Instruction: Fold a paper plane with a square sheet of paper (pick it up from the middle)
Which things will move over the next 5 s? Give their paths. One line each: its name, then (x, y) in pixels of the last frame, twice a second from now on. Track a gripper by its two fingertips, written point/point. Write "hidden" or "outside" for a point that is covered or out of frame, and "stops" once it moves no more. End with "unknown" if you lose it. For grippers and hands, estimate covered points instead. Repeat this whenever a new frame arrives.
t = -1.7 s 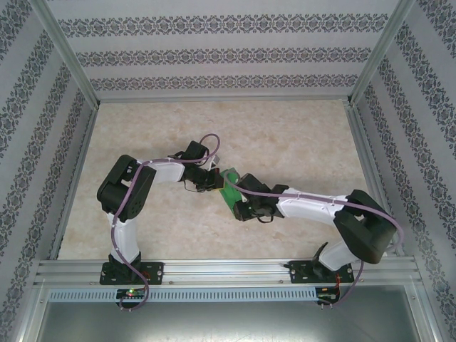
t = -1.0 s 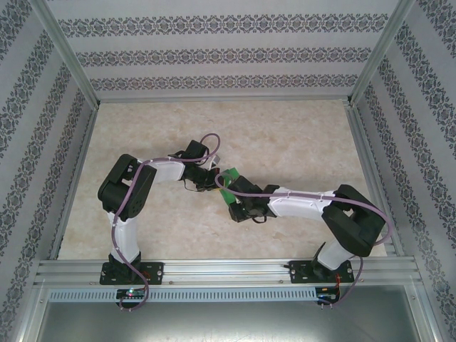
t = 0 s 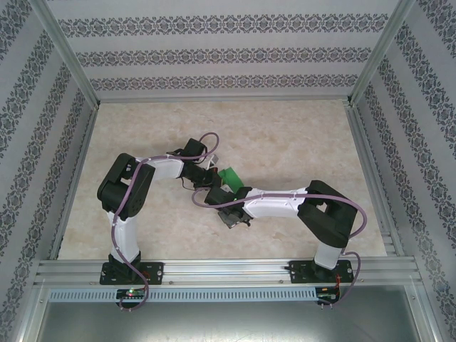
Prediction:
robot's right gripper: (235, 214)/(236, 213) (235, 213)/(236, 212) (232, 215)/(237, 212) (234, 205)/(238, 204) (226, 209)/(228, 209) (225, 208)/(226, 208) (225, 210)/(226, 210) (229, 213)/(230, 213) (231, 214)/(231, 214) (232, 216)/(233, 215) (235, 219)/(236, 219)

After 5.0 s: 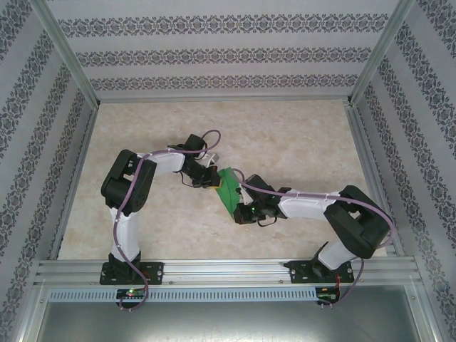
robot's left gripper: (219, 187)/(220, 187) (219, 187)/(220, 187) (219, 187)/(220, 187) (219, 187)/(220, 187) (219, 186)/(219, 186) (217, 185)/(219, 185) (215, 173)/(221, 172) (211, 162)/(220, 162) (219, 175)/(229, 175) (222, 174)/(229, 176) (227, 171)/(228, 172)
robot's right gripper: (236, 220)/(236, 219) (228, 208)/(229, 208) (225, 210)/(225, 210) stops

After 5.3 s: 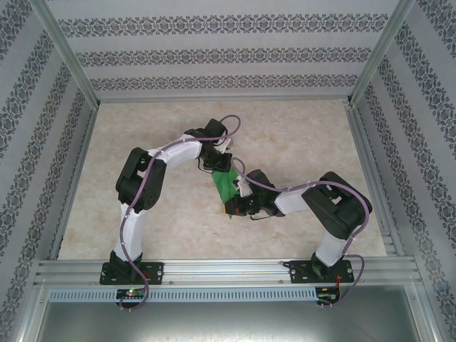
robot's left gripper: (227, 171)/(228, 171) (226, 171)/(227, 171) (223, 166)/(227, 166) (217, 161)/(223, 161) (223, 184)/(226, 184) stops

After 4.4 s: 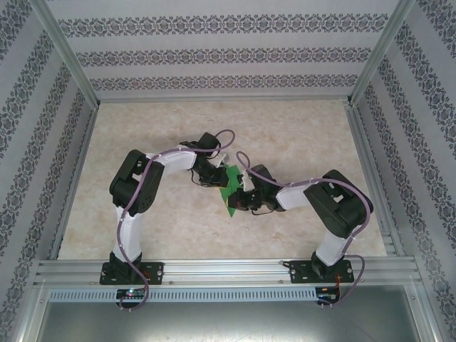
robot's left gripper: (223, 187)/(226, 187) (224, 186)/(226, 187) (224, 186)/(226, 186) (224, 186)/(226, 186) (224, 186)/(226, 186) (223, 184)/(226, 184) (221, 171)/(225, 170) (223, 187)/(227, 187) (228, 191)/(230, 190) stops
robot's right gripper: (227, 205)/(227, 205) (229, 208)/(230, 208) (234, 213)/(235, 213) (230, 212)/(231, 212) stops

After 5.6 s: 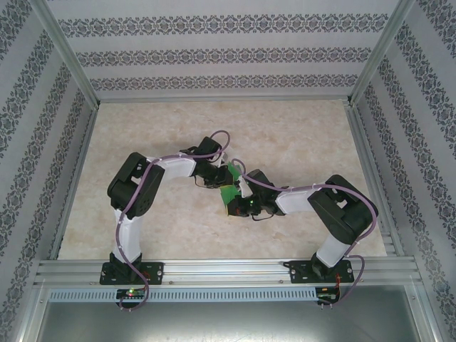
robot's left gripper: (229, 185)/(231, 184) (231, 179)/(233, 178) (232, 177)/(235, 176) (233, 175)/(236, 174) (229, 160)/(231, 159) (223, 151)/(228, 149) (226, 180)/(230, 179) (227, 182)/(231, 182) (227, 181)/(231, 181) (227, 181)/(230, 181) (227, 176)/(231, 176)
robot's right gripper: (228, 214)/(228, 214) (228, 214)/(228, 214) (228, 214)/(228, 214) (228, 214)/(228, 214) (228, 214)/(228, 214) (228, 214)/(228, 214) (228, 213)/(228, 213) (228, 213)/(228, 213) (235, 209)/(238, 209) (238, 179)/(238, 179) (233, 171)/(233, 171)

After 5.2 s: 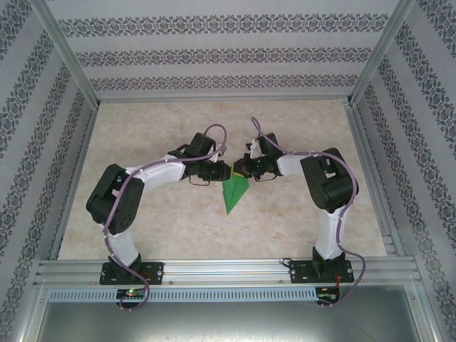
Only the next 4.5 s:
green folded paper plane: (234, 185) (234, 185) (234, 186) (233, 186) (232, 188) (232, 191) stops
robot's left gripper: (227, 176)/(231, 176) (232, 196)/(235, 196) (231, 197)/(234, 197) (229, 200)/(232, 200) (227, 208)/(230, 208) (222, 216)/(226, 217) (216, 200)/(224, 202) (217, 204)/(224, 206) (223, 202)/(228, 203) (226, 204)/(228, 205)
robot's right gripper: (232, 171)/(232, 171) (232, 173)/(232, 173) (235, 171)/(235, 171) (237, 166)/(237, 166) (237, 166)/(237, 166) (237, 161)/(237, 162) (240, 152)/(243, 154) (246, 162)/(251, 164) (249, 170)/(254, 172) (250, 172)/(255, 174)

